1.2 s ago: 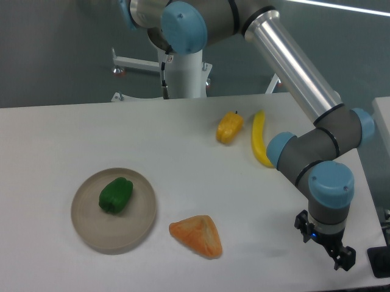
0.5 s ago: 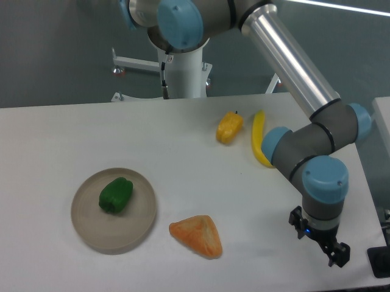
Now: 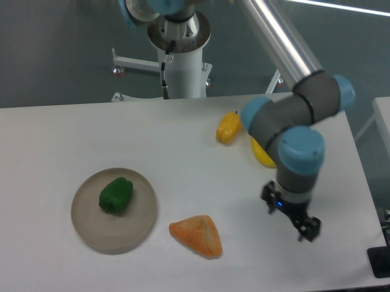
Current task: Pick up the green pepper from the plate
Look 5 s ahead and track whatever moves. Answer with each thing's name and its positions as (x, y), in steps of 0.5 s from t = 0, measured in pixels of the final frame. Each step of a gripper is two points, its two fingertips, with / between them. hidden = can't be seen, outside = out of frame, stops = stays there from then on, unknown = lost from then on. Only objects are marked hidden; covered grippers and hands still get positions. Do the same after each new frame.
green pepper: (116, 195) (116, 195) (116, 195) (116, 195) (116, 195) (116, 195) (116, 195) (117, 196) (120, 199) (124, 201) (169, 195)
gripper: (302, 237)/(275, 211) (236, 209)/(205, 189) (175, 193)/(144, 176) (150, 182)/(121, 166) (143, 191)/(116, 174) (135, 194)/(109, 177) (132, 198)/(107, 181) (127, 198)/(108, 186) (122, 197)/(112, 190) (122, 200)/(112, 193) (176, 200)/(164, 193)

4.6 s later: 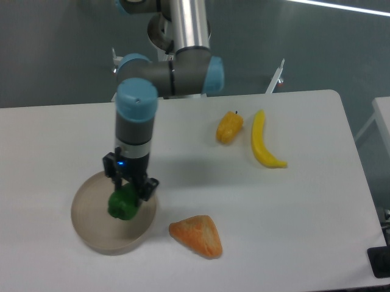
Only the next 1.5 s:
green pepper: (124, 202) (182, 192) (234, 184) (257, 179)
gripper: (132, 202)/(121, 195) (191, 197)/(180, 190) (247, 182)/(236, 175) (269, 180)/(257, 173)

